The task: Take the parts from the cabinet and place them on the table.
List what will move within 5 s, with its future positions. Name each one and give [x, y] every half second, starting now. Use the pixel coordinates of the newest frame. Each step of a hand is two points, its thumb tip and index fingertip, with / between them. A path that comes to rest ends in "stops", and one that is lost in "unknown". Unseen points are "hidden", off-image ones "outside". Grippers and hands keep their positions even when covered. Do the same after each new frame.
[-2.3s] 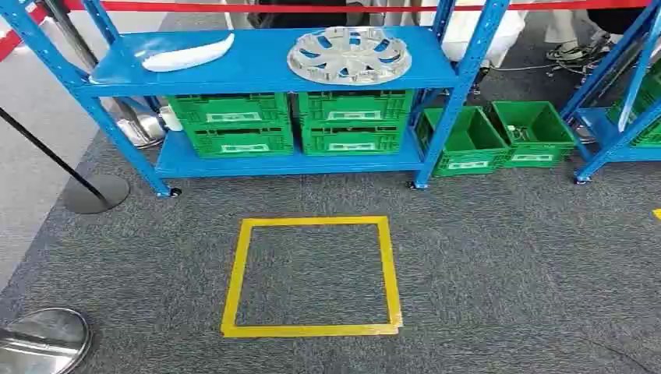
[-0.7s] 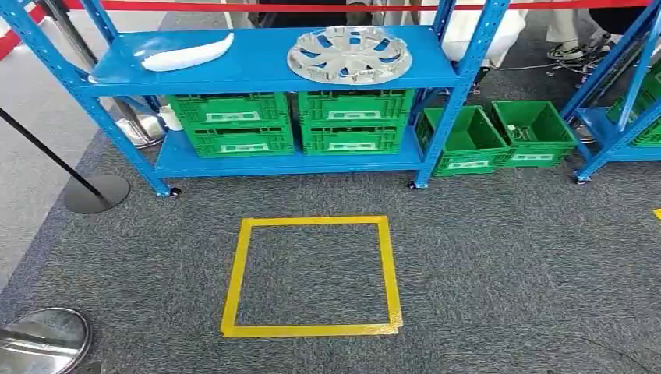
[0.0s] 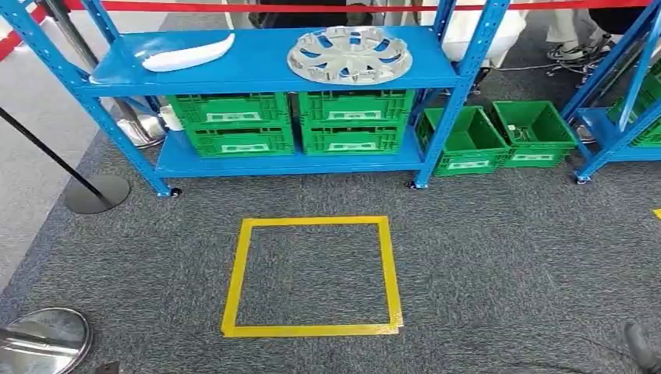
silver plastic hubcap: [349, 55] [349, 55] [349, 55] [350, 54] [351, 53] [358, 55] [346, 58] [348, 84] [355, 113] [364, 132] [371, 134]
right robot hand: [631, 324]/[659, 331] outside [587, 118]/[629, 43] [511, 115]/[523, 43] [451, 123]/[434, 55] [443, 135]/[423, 72] [447, 145]/[426, 86] [436, 145]/[415, 86] [433, 156]/[410, 101] [429, 157]/[407, 102] [425, 142]/[403, 84]

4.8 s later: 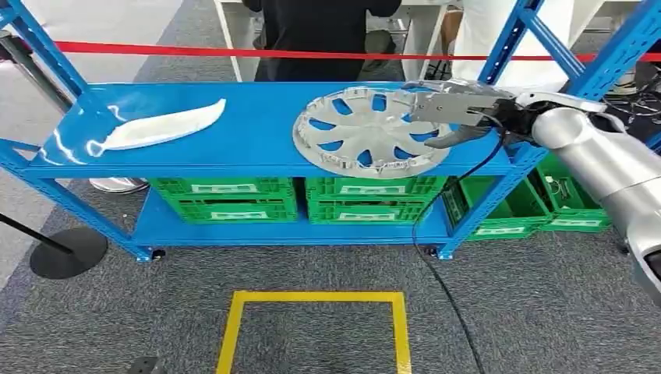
silver plastic hubcap: [372, 133] [370, 134] [344, 135] [350, 145] [354, 153] [359, 161] [364, 170] [372, 184] [386, 201] [396, 213] [396, 213]
right robot hand: [424, 144]/[403, 86] [426, 139]/[404, 81] [427, 139]/[403, 81] [421, 140]/[398, 82] [415, 141]/[391, 83] [411, 142]/[385, 85] [411, 141]/[385, 85] [410, 143]/[383, 86] [407, 146]/[380, 89] [414, 151]/[388, 95] [469, 211]/[449, 150]

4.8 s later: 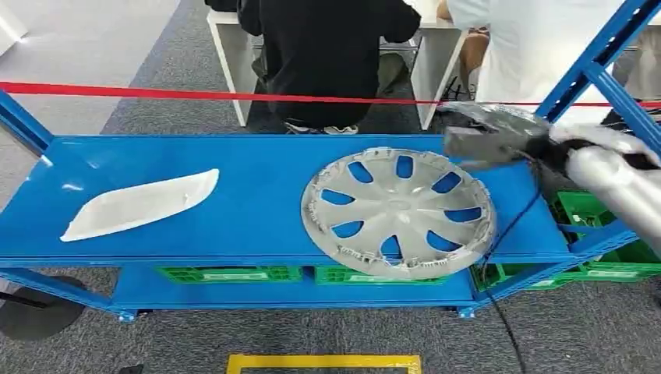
right robot hand: [461, 165]/[437, 106] [480, 279]/[468, 215] [457, 297]/[448, 232] [419, 307]/[407, 248] [378, 310]/[359, 260] [366, 312]/[349, 265] [358, 314]/[342, 260] [356, 313]/[339, 258] [352, 292]/[338, 236] [351, 273]/[340, 218] [357, 268]/[347, 215]

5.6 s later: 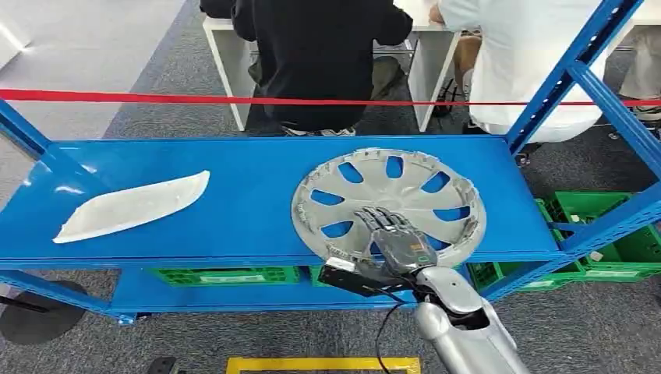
silver plastic hubcap: [390, 213] [390, 211] [390, 211] [390, 211] [390, 210] [389, 210] [388, 209] [390, 206] [392, 203] [396, 199] [404, 194]
right robot hand: [365, 260]/[355, 212] [376, 250]/[366, 201] [381, 248]/[371, 201] [383, 255]/[373, 211] [383, 259]/[373, 219] [381, 256]/[367, 223] [379, 253]/[361, 227] [382, 248]/[365, 229] [386, 242]/[372, 231] [393, 233]/[379, 224] [402, 221]/[389, 210]

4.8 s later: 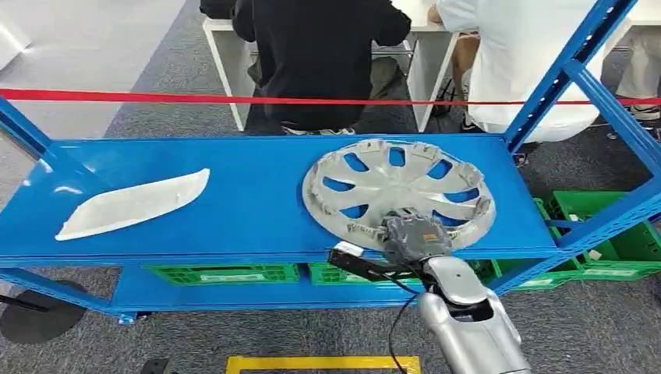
silver plastic hubcap: [399, 196] [412, 191] [414, 192] [415, 192] [416, 192] [414, 187] [424, 147] [439, 112] [440, 113] [436, 112] [416, 133]
right robot hand: [397, 227]/[383, 219] [410, 211]/[398, 196] [415, 213]/[404, 197] [417, 214]/[406, 197] [418, 214]/[408, 197] [426, 201]/[409, 178] [448, 160]/[428, 135] [464, 131]/[447, 100] [465, 132]/[449, 100] [466, 132]/[451, 101] [462, 143]/[452, 112]

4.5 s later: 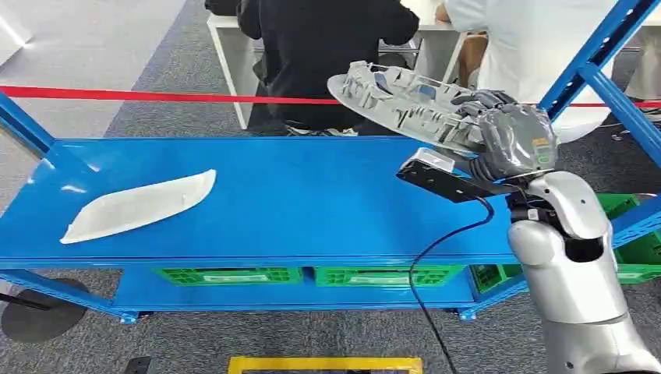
silver plastic hubcap: [436, 112] [416, 133] [397, 155] [388, 169] [396, 169] [396, 162] [397, 155] [396, 156] [393, 169] [398, 180] [425, 183]
right robot hand: [466, 132]/[451, 101] [462, 143]/[452, 112] [458, 154]/[453, 123] [455, 161]/[453, 129] [453, 162]/[450, 129] [451, 158]/[452, 128] [449, 153]/[454, 127] [447, 151]/[456, 127] [448, 153]/[456, 129] [450, 154]/[458, 130] [459, 151]/[467, 125]

